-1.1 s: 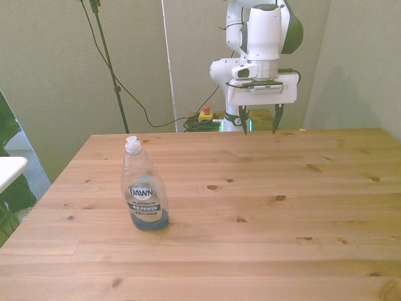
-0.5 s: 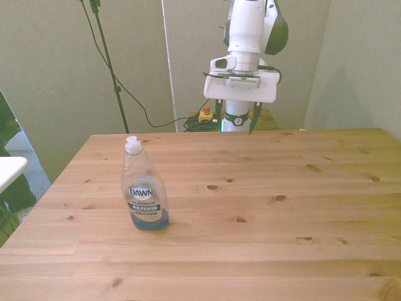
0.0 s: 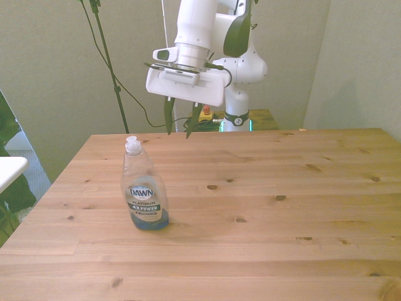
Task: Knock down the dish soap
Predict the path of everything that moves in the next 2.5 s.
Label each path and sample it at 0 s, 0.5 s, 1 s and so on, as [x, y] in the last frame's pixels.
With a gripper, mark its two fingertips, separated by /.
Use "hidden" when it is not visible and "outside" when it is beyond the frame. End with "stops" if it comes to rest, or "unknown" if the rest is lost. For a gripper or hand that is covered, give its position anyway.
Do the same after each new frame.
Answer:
Dawn dish soap bottle: [144, 189] [144, 189] [141, 197] [132, 240] [126, 273] [126, 274]
robot gripper: [169, 135]/[187, 139] [147, 156]/[155, 158] [131, 174]/[134, 175] [122, 192]/[125, 192] [134, 190]/[137, 190] [161, 174]/[164, 174]

